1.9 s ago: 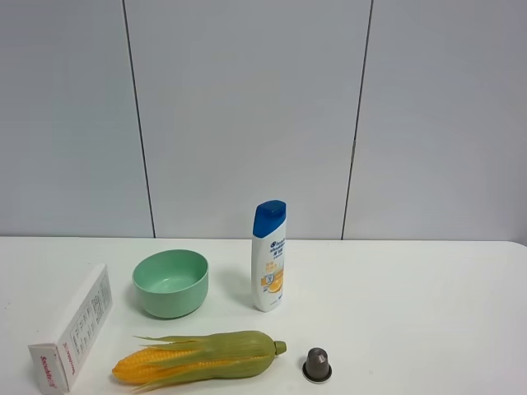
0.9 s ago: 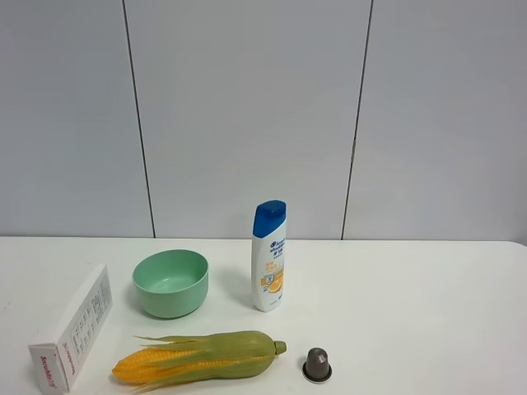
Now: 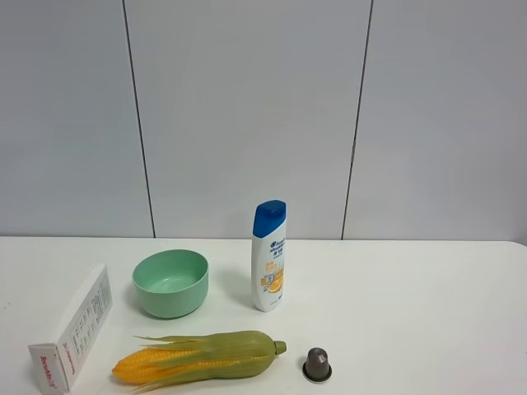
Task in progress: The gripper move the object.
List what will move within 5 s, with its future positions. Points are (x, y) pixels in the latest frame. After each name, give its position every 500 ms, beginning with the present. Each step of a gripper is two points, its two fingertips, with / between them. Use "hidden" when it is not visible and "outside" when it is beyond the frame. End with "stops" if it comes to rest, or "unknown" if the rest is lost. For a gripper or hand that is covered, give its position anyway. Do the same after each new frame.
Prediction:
white Snowhite box: (72, 328) (72, 328) (72, 328) (72, 328) (72, 328) (72, 328) (72, 328) (72, 328) (69, 328) (66, 329) (71, 285)
black robot gripper: outside outside outside outside (16, 282)/(95, 277) (21, 300)/(99, 298) (26, 319)/(102, 319) (32, 333)/(103, 335) (43, 330)/(92, 333) (54, 328)/(80, 332) (58, 283)/(86, 288)

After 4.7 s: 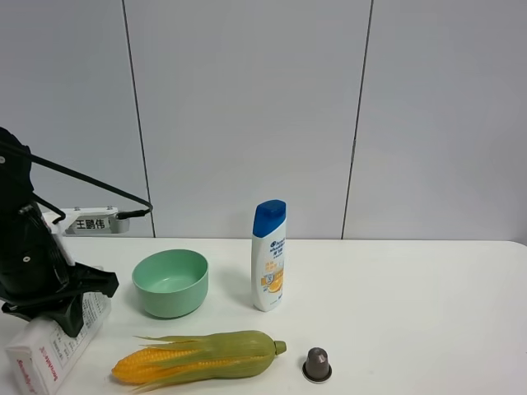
white Snowhite box: (59, 332) (77, 259) (94, 185) (172, 197) (267, 256) (294, 273) (317, 277) (355, 268) (343, 263) (340, 267) (343, 309)
black robot gripper: (46, 332)/(73, 336) (64, 256)/(94, 261) (83, 181)/(114, 187) (158, 195)/(189, 205) (250, 261)/(272, 279) (275, 280)/(292, 296) (299, 285)/(313, 296) (345, 271)/(364, 278) (331, 257)/(357, 258) (327, 258)/(352, 258) (330, 302)/(354, 302)

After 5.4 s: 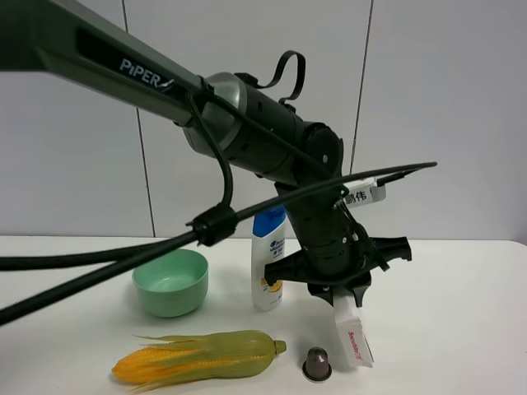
white Snowhite box: (348, 313) (348, 319) (349, 324) (353, 325) stops
white shampoo bottle with blue cap: (268, 256) (268, 256) (268, 256) (268, 256) (268, 256) (268, 256) (243, 265) (226, 272) stops
black robot gripper: (336, 308)/(360, 306) (334, 315)/(358, 314) (330, 320)/(362, 318) (321, 323)/(376, 315) (321, 314)/(379, 305) (311, 257)/(369, 255) (224, 197)/(276, 200) (138, 163)/(186, 169) (82, 170)/(133, 175) outside outside

